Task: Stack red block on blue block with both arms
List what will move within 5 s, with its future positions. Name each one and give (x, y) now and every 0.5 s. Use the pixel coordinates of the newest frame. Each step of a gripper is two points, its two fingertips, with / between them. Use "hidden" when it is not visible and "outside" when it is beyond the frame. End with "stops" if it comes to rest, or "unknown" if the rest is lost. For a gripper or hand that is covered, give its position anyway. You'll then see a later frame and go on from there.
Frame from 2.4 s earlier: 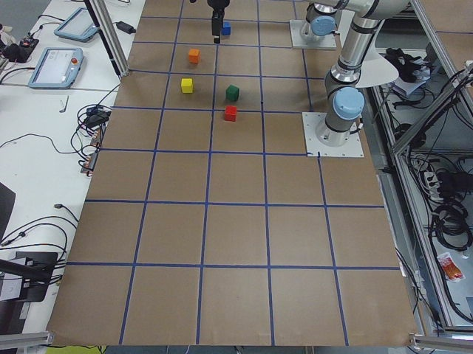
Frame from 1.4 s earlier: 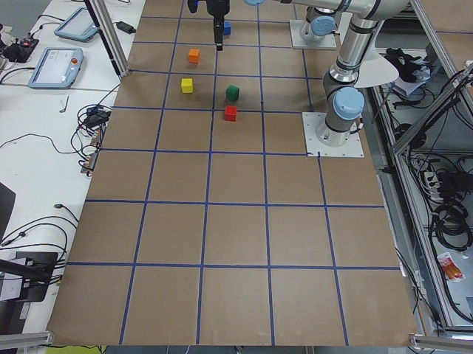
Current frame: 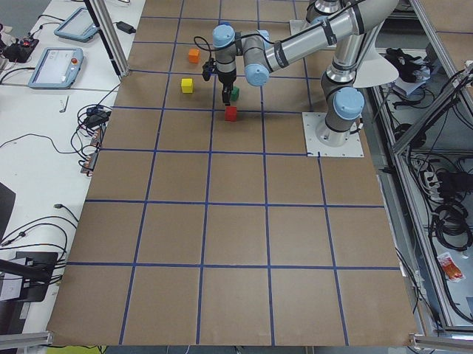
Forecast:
red block: (231, 114) (231, 114) (225, 103) (218, 91) (214, 79) (215, 66) (215, 64) (214, 67) stops
robot's left gripper: (229, 106)/(232, 92) (231, 116)/(236, 103) (229, 119)/(234, 108) (222, 109)/(225, 101) (214, 74)/(215, 66) (217, 64)/(218, 57) (216, 70)/(218, 63) (215, 72)/(217, 61) (204, 59)/(208, 46) (207, 57)/(214, 43) (219, 50)/(225, 36)
robot's right gripper: outside outside outside outside (239, 1)/outside (239, 1)/outside (239, 1)/outside outside outside (239, 3)/outside (230, 20)/(232, 12)

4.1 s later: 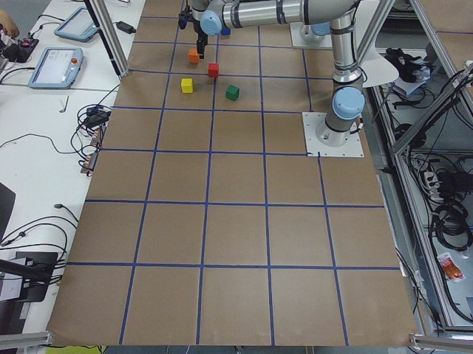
red block: (214, 70) (214, 70) (214, 70) (214, 70) (214, 70) (214, 70) (214, 70) (213, 70) (213, 69) (211, 58) (209, 29)
robot's left gripper: (203, 58)/(207, 45) (208, 56)/(215, 43) (220, 50)/(226, 37) (218, 53)/(222, 38) (214, 49)/(219, 35) stops
robot's right gripper: outside (239, 5)/outside (229, 22)/(230, 14) (219, 42)/(220, 34) (214, 49)/(214, 41) (214, 59)/(215, 49) (215, 67)/(218, 56) (217, 74)/(220, 64) (218, 74)/(220, 68) (214, 59)/(216, 53) (210, 26)/(213, 21)

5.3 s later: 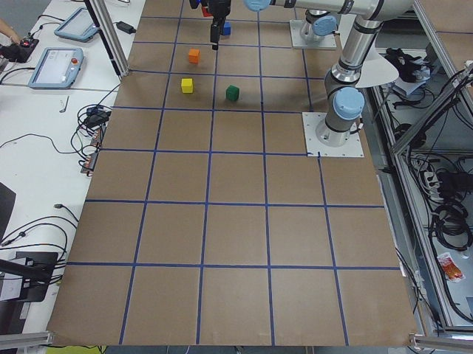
red block: (207, 10) hidden hidden hidden hidden hidden (225, 20) stops
robot's right gripper: (214, 13)/(216, 7) (221, 8)/(222, 3) (225, 13)/(225, 8) (228, 18)/(228, 12) (229, 20)/(229, 15) (230, 20)/(229, 15) (231, 20)/(230, 16) (231, 21)/(230, 16) (231, 22)/(230, 17) stops

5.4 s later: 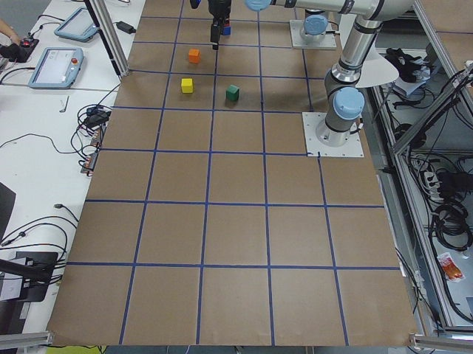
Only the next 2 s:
robot's right gripper: (232, 24)/(230, 16) (231, 11)/(229, 3) outside outside outside

